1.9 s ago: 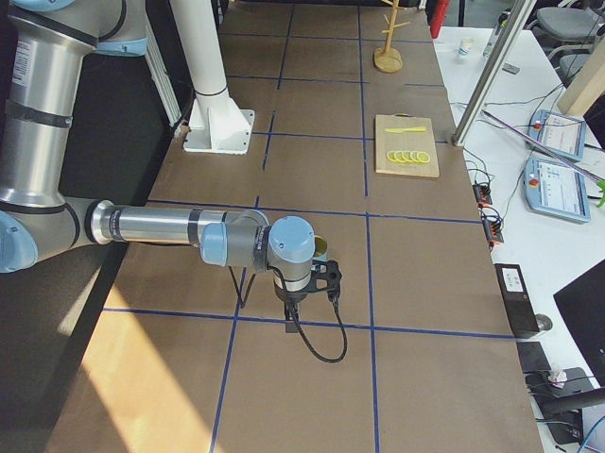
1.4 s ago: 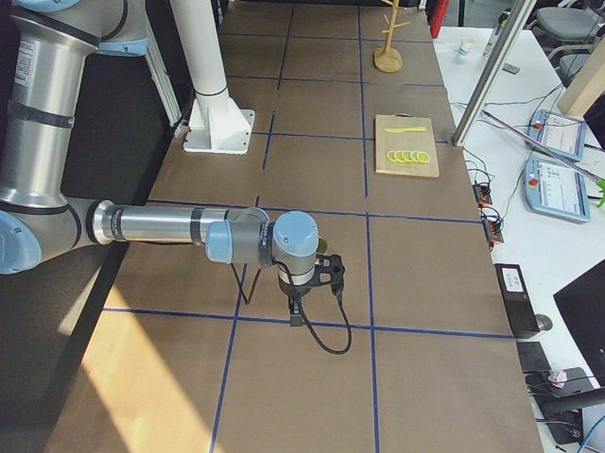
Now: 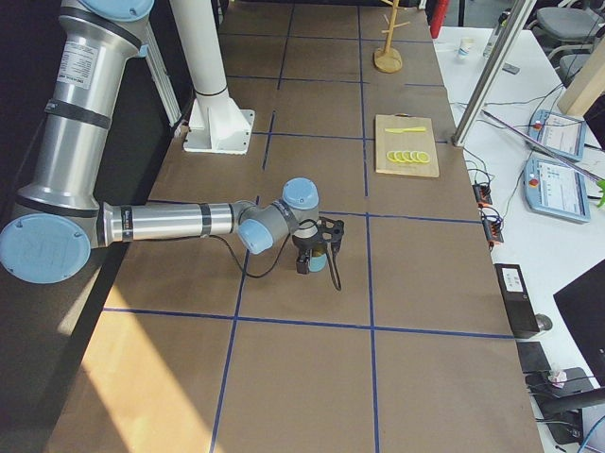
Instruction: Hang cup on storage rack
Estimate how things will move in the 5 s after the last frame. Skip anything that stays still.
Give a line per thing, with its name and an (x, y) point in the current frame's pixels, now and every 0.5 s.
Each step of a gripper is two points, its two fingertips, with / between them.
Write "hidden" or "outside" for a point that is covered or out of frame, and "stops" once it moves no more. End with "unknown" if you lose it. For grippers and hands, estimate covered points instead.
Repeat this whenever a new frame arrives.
blue cup with yellow interior: (316, 254) (316, 254) (316, 254) (318, 233) (323, 191) (328, 149) (326, 129) (323, 125) stops
robot's right gripper: (312, 246)/(306, 271) (311, 251)/(305, 274) (312, 253)/(307, 269) (312, 249)/(312, 250) (328, 202)/(328, 203) (327, 150)/(326, 151) (319, 130)/(319, 130) (316, 129)/(316, 130) (320, 124)/(313, 129) (335, 109)/(323, 122) (355, 130)/(347, 146)

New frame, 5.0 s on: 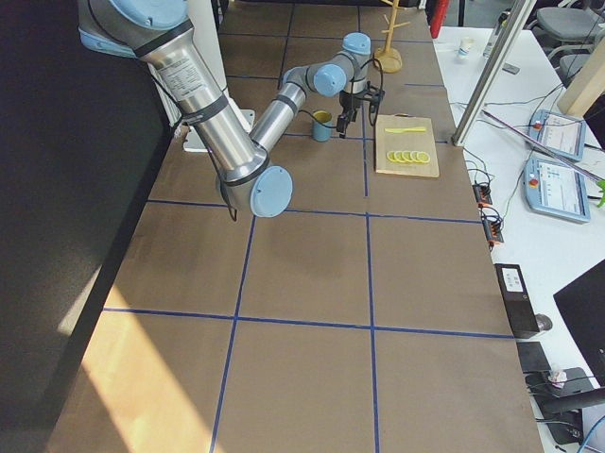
blue cup with yellow interior: (322, 126) (322, 126) (322, 126) (322, 126) (322, 126) (322, 126) (322, 126) (322, 126) (322, 127) (324, 126) (336, 111)
robot's left gripper: outside/(329, 4) outside/(340, 4) (351, 4)/(343, 10) (354, 35)/(341, 39) (344, 73)/(328, 76) (331, 103)/(312, 107) (327, 116)/(308, 121) (324, 122)/(306, 127) (321, 126)/(309, 130) (319, 127)/(315, 128) (320, 120)/(317, 121)
robot's right gripper: (355, 130)/(347, 146) (361, 189)/(361, 210) (335, 255)/(338, 284) (312, 281)/(313, 314) (311, 282)/(312, 314) stops

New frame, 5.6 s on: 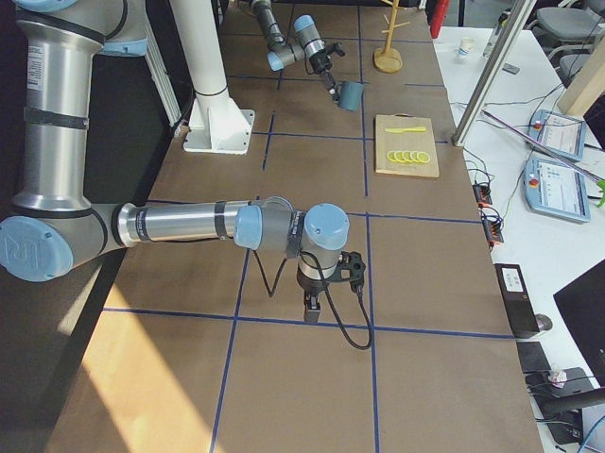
blue cup with yellow interior: (350, 95) (389, 49) (411, 20) (414, 10) (412, 6) (407, 8) (402, 11) (400, 14) stops
robot's left gripper: (344, 97)/(344, 96) (379, 56)/(381, 52) (404, 22)/(407, 17) (410, 8)/(412, 3) (403, 8)/(405, 3) (398, 11)/(400, 6) (395, 14)/(398, 9) (392, 15)/(394, 10) (389, 19)/(395, 7) (382, 20)/(391, 1) (373, 21)/(379, 1)

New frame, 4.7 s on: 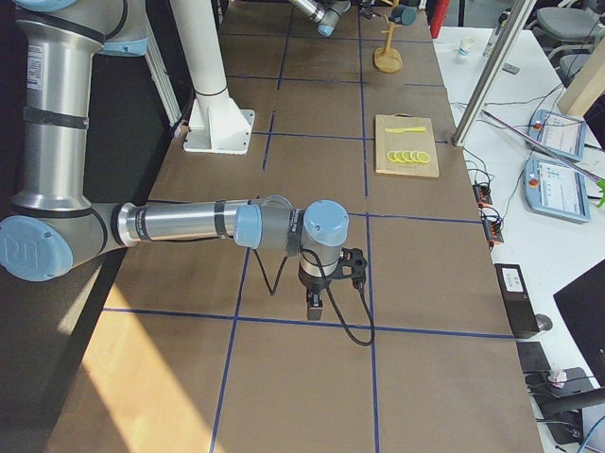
robot's left gripper: (378, 18)/outside (368, 26)/(372, 8) (367, 32)/(362, 27) (370, 29)/(360, 35) (375, 19)/(365, 29) (375, 7)/(365, 19) (370, 7)/(360, 18) (362, 10)/(355, 19) (358, 11)/(351, 20) (348, 7)/(344, 15) (338, 6)/(335, 12)

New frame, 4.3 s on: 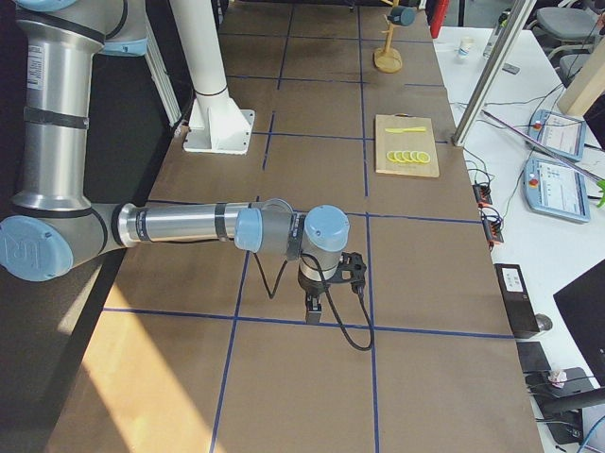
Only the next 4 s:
robot's left gripper: (354, 6)/(349, 15) (341, 9)/(337, 15) (334, 1)/(331, 8) outside/(328, 6) outside/(327, 6) outside/(325, 4) stops

